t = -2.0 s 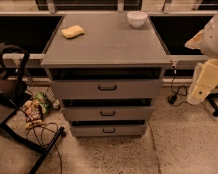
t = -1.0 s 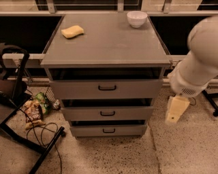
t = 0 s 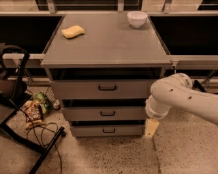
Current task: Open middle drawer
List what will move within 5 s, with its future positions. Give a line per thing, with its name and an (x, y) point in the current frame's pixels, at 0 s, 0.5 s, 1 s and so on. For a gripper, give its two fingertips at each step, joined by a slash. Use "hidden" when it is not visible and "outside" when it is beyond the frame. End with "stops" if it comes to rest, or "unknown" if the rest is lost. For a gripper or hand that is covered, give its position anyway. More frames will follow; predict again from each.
gray drawer with black handle: (108, 112) (108, 112) (108, 112) (108, 112) (108, 112) (108, 112) (108, 112) (108, 114) (108, 115) (108, 117) (108, 118)
robot gripper: (147, 137)/(146, 102) (145, 139)/(143, 105) (139, 139)/(137, 107) (135, 136)/(132, 107) (131, 132)/(129, 105) (129, 128)/(128, 107) (128, 124)/(127, 109) (131, 123)/(130, 111) (134, 123)/(133, 113) (137, 124)/(136, 116) (138, 126)/(137, 118)

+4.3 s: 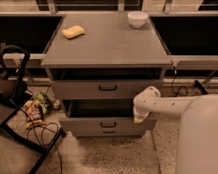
gray drawer with black handle: (108, 117) (108, 118) (108, 119) (108, 120) (108, 121) (108, 122) stops
robot gripper: (137, 123)/(136, 115) (138, 125)/(137, 117) (139, 128)/(138, 119) (140, 131)/(139, 121) (141, 134)/(139, 123) (141, 136)/(140, 125) (141, 136)/(140, 124) (142, 139)/(140, 121) (143, 146)/(141, 118) (145, 152)/(142, 118) (148, 160)/(144, 124)

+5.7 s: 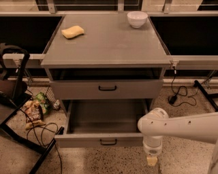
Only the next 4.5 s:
gray drawer with black handle: (108, 124) (108, 124) (108, 124) (108, 124) (108, 124) (108, 127) (108, 133) (107, 139) stops
robot gripper: (151, 165)/(145, 130) (149, 163)/(143, 128) (147, 162)/(141, 127) (145, 160)/(140, 126) (144, 157)/(139, 125) (146, 161)/(143, 135) (148, 161)/(146, 148) (152, 169)/(150, 159) (156, 172)/(154, 163) (159, 173)/(156, 167)

